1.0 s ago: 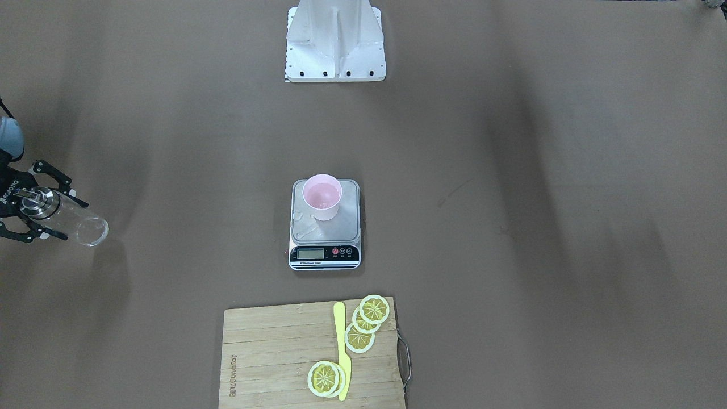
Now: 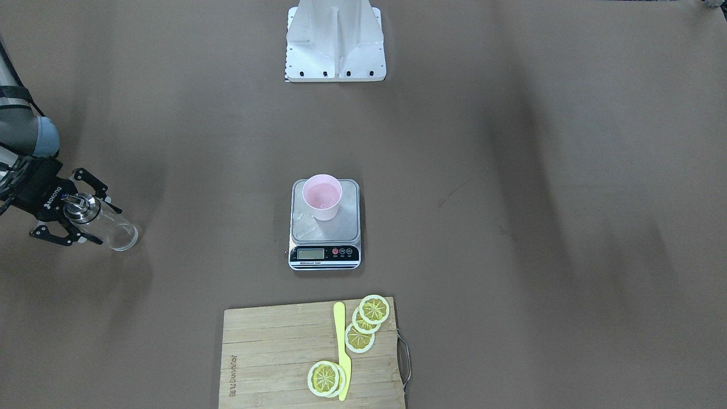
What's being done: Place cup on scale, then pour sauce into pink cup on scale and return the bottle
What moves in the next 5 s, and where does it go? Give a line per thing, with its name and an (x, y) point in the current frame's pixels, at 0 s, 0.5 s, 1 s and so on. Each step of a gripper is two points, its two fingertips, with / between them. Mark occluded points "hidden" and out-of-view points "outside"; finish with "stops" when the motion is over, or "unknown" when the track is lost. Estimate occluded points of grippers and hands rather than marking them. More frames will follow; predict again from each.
robot's right gripper: (101, 226)/(83, 256) (104, 226)/(86, 255) (105, 220)/(82, 258) (103, 216)/(77, 258) (75, 211)/(46, 253) (9, 222)/outside outside outside outside outside outside

